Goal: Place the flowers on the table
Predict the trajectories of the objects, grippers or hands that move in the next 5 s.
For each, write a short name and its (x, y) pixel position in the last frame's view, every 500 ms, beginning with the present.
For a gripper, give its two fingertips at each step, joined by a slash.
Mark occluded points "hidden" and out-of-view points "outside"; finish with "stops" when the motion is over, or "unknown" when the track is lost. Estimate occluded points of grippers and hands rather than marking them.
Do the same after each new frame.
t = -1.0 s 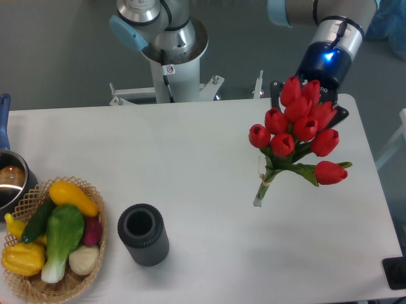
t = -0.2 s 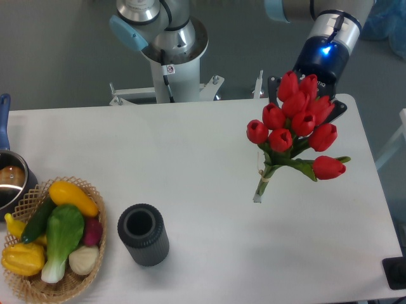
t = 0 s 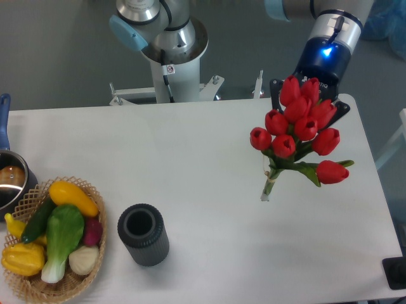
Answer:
red tulip bouquet: (298, 137) (297, 155) (294, 175) (279, 183) (266, 182) (258, 182) (250, 185) (249, 189) stops
gripper: (295, 151)/(278, 144) (297, 166)/(280, 161) (306, 170)/(290, 166) (291, 177)/(277, 173) (279, 172)/(267, 167) (268, 173)/(257, 167) (262, 176)/(251, 170) (261, 182)/(247, 174) (269, 185)/(242, 168) (286, 179)/(252, 164) (300, 183)/(258, 172)

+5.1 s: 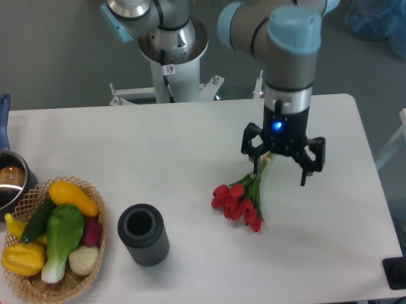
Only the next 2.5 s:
gripper: (302, 184)/(258, 173) (326, 148)/(276, 143) (327, 115)/(282, 111) (330, 100)/(288, 94) (337, 93)/(297, 85) (336, 93)/(297, 85)

